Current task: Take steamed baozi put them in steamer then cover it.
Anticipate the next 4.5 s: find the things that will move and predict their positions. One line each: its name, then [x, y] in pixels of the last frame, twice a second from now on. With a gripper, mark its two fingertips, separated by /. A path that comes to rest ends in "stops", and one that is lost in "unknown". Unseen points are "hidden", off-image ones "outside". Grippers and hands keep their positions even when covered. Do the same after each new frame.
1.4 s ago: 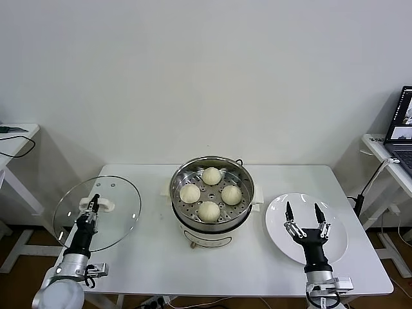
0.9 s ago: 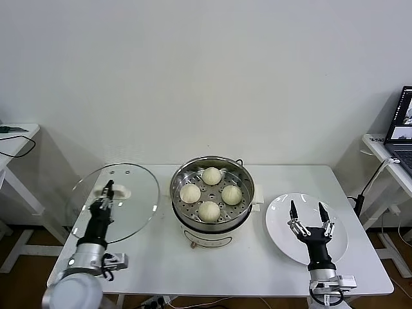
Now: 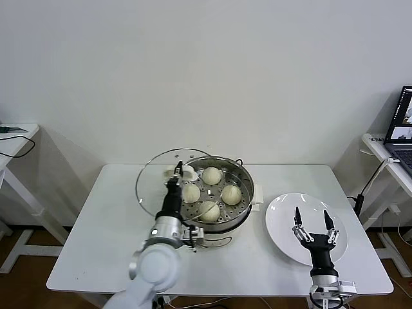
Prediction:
glass lid with white handle: [180, 185] [198, 185] [206, 186] [212, 188] stops
robot's left gripper: [178, 162]/[179, 165] [199, 161]/[199, 164] [209, 163]/[209, 166] [217, 165]/[217, 167] [215, 167]/[215, 169] [216, 168]/[216, 170] [216, 167]/[216, 177] [190, 166]/[195, 184] [135, 176]/[159, 191] [111, 192]/[142, 202]
robot's right gripper: [327, 210]/[300, 207] [324, 212]/[297, 209] [321, 213]/[294, 211] [318, 214]/[291, 212] [316, 213]/[290, 212] [315, 213]/[288, 211] [314, 212]/[288, 211] [315, 209]/[289, 208] [319, 201]/[292, 200] [314, 196]/[286, 196]

